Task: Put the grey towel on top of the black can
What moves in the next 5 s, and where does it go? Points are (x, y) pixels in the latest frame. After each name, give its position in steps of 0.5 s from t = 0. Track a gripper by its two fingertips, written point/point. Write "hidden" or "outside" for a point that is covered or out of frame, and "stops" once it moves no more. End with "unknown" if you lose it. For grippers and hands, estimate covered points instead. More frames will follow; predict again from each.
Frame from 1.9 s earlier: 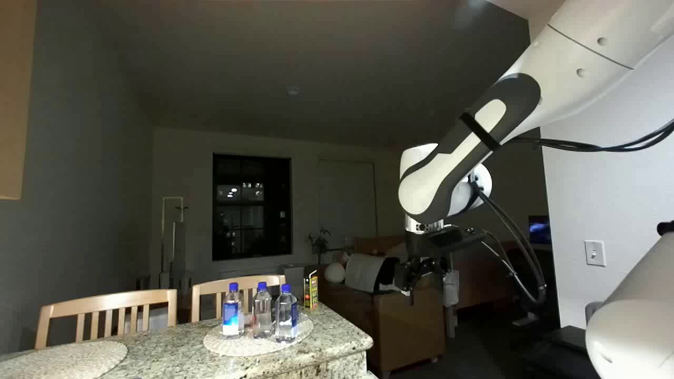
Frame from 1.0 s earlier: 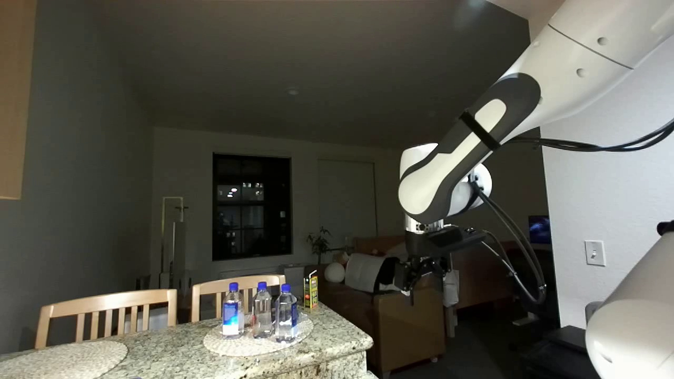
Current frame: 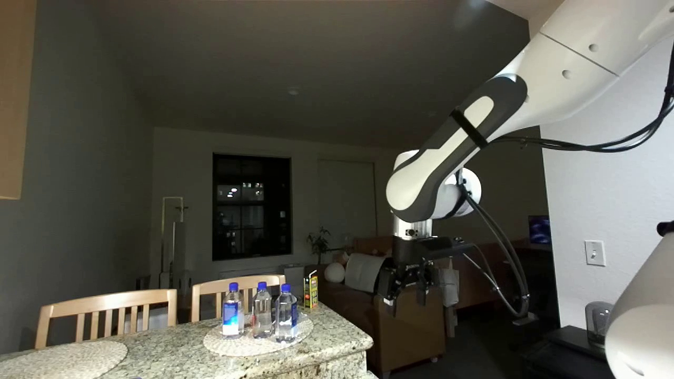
gripper: (419, 306)/(392, 315) (378, 308)/(352, 317) (331, 319)/(304, 334) (320, 332)/(293, 351) (298, 342)/(270, 365) (253, 376)/outside outside outside outside outside outside

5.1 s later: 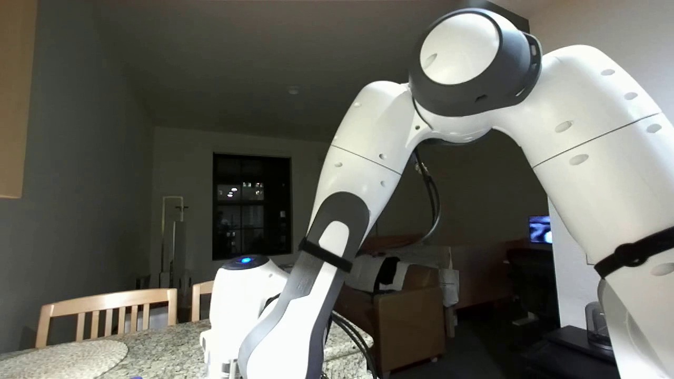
grey towel: hidden hidden (237, 367) (267, 348) (299, 335) (317, 355) (329, 369) (332, 374) hidden hidden hidden
gripper: outside outside (242, 342)/(240, 345) (284, 300)/(282, 302) (312, 297)/(310, 298) (327, 321)/(325, 323) (340, 349)/(338, 351) (346, 369)/(343, 372) (352, 368)/outside (354, 358)/outside (346, 343)/(323, 363)

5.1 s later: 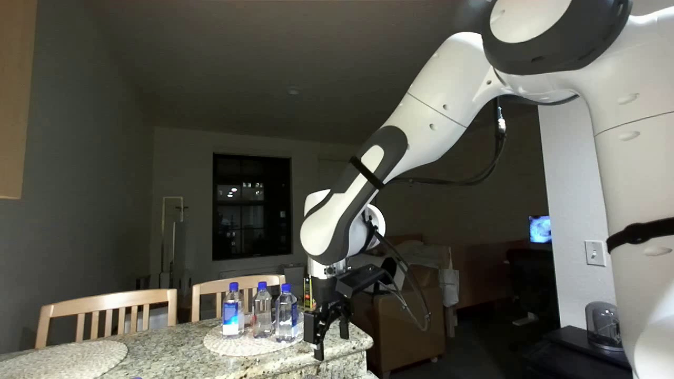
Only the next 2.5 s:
gripper: (344, 339)/(321, 358) (329, 301)/(305, 316) (329, 296)/(305, 308) (353, 291)/(328, 302) (369, 302)/(344, 314) (378, 314)/(352, 325)

